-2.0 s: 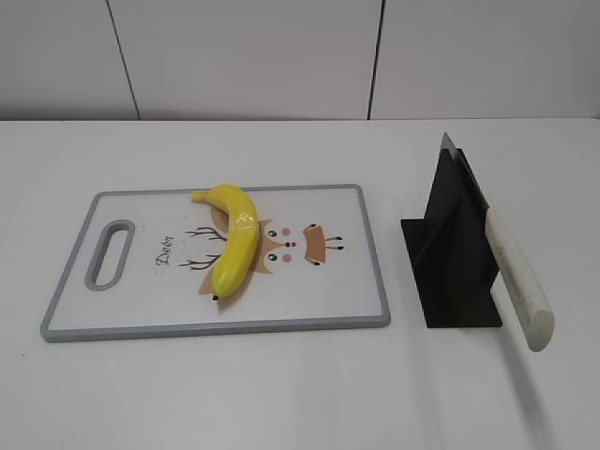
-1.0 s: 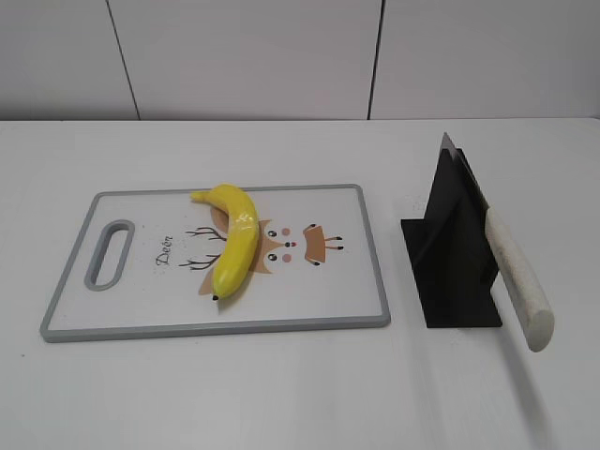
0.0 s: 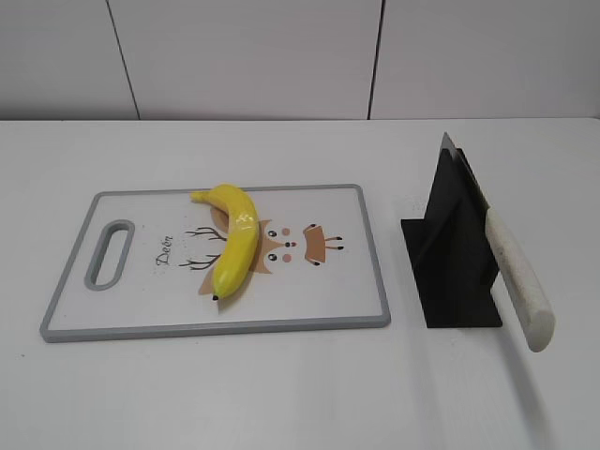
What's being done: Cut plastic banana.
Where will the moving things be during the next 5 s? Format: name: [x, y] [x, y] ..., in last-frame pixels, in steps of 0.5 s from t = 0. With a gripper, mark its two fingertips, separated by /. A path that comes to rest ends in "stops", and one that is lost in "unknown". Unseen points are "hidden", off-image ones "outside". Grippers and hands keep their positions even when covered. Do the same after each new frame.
knife with white handle: [498, 240] [498, 240] [498, 240] [498, 240] [499, 240] [507, 231] [511, 171] [462, 80] [397, 72] [290, 122] [275, 124]
robot's left gripper: outside outside outside outside outside outside outside outside outside [99, 35]/[97, 88] [172, 98]/[166, 139]
robot's right gripper: outside outside [576, 286]/outside [500, 290]/[564, 286] [488, 310]/[525, 310] [505, 301]/[525, 302] [511, 221]/[531, 223] [506, 109]/[522, 103] [447, 96]/[453, 84] [378, 126]/[377, 114] [350, 124]/[349, 112]

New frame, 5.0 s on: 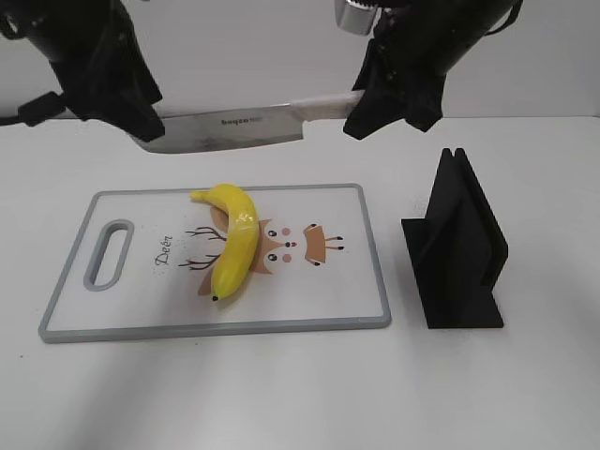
knife with white handle: [275, 122] [274, 155] [274, 187] [273, 206] [272, 169] [271, 132] [282, 133] [307, 127] [381, 106] [478, 85] [518, 128]
robot's left gripper: [171, 94]/[165, 135] [177, 122]/[176, 126] [183, 158]/[183, 159] [201, 220]/[201, 220] [188, 155]/[188, 155] [180, 123]/[180, 123] [185, 106]/[185, 127] [111, 50]/[138, 78] outside/[9, 92] outside outside
robot's right gripper: [351, 125]/[350, 113] [345, 120]/[345, 107] [343, 169]/[342, 158] [349, 238]/[349, 229] [356, 170]/[355, 160] [360, 139]/[359, 128] [363, 141]/[362, 130] [366, 134]/[369, 125] [410, 116]/[422, 114] [498, 102]/[514, 103] [527, 160]/[544, 162]

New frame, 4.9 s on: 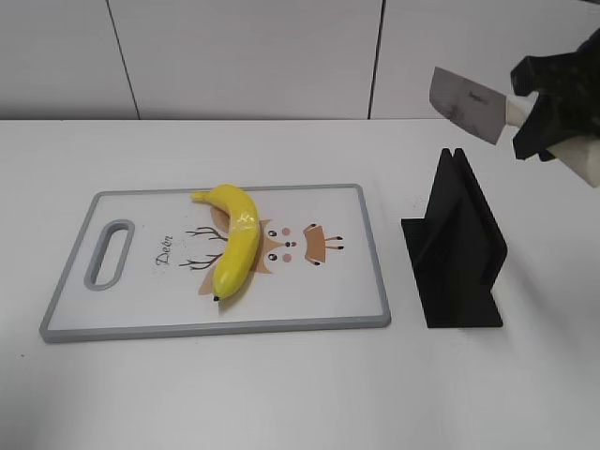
knife with white handle: [517, 122] [518, 148] [517, 167] [515, 188] [504, 229] [494, 270] [497, 279] stops
robot's right gripper: [527, 150]/[544, 152] [530, 169]/[547, 171] [528, 193]/[546, 195] [517, 215]/[537, 216] [483, 221]/[541, 226] [555, 130]/outside outside outside outside stops

